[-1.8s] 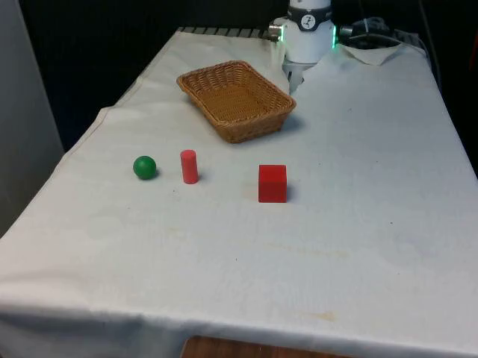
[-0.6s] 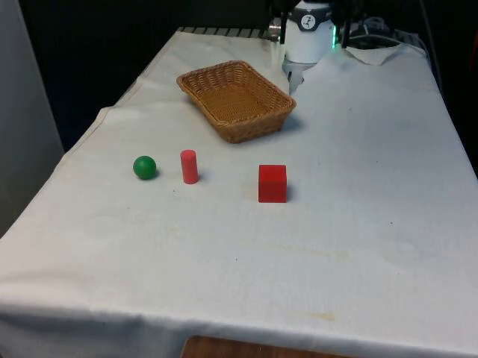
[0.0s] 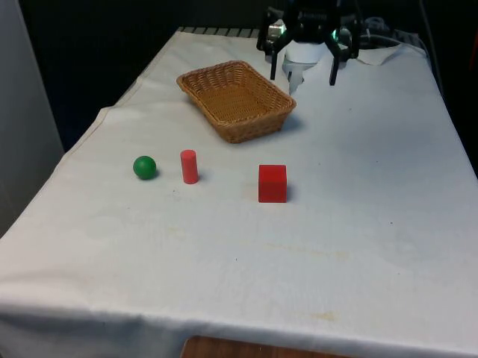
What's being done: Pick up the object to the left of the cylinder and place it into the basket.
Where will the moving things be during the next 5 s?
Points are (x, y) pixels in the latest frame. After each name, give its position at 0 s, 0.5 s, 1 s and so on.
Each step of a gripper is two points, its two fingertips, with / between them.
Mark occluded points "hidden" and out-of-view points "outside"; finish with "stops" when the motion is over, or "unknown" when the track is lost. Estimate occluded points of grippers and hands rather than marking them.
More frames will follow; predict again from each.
red cube: (273, 183) (273, 183) (273, 183) (273, 183) (273, 183) (273, 183) (273, 184) (274, 183) (276, 169) (277, 149) (277, 130)
black robot gripper: (273, 79)/(332, 84) (268, 100)/(326, 103) (264, 120)/(321, 122) (260, 139)/(315, 141) (256, 159)/(309, 160) (250, 175)/(303, 176) (250, 186)/(295, 188) (257, 190)/(289, 191) (259, 177)/(291, 178) (261, 157)/(292, 157) (261, 138)/(292, 137)

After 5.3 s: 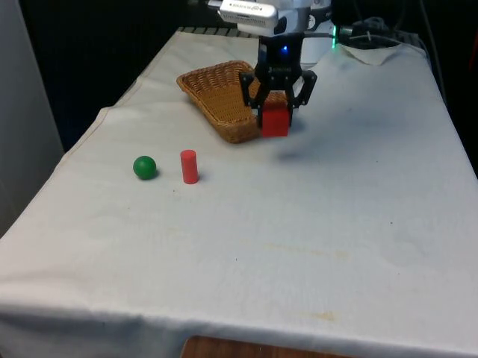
red cube: (275, 119) (270, 103) (264, 90) (261, 85) (259, 79) (249, 76) (242, 79) (236, 82) (229, 85) (229, 97) (229, 97)
black robot gripper: (259, 127)/(290, 126) (255, 111)/(285, 109) (249, 98)/(278, 96) (247, 93)/(275, 91) (245, 88)/(272, 84) (237, 85)/(263, 81) (230, 86)/(255, 82) (224, 89)/(249, 85) (217, 91)/(242, 87) (210, 88)/(248, 83) (211, 86)/(249, 82)

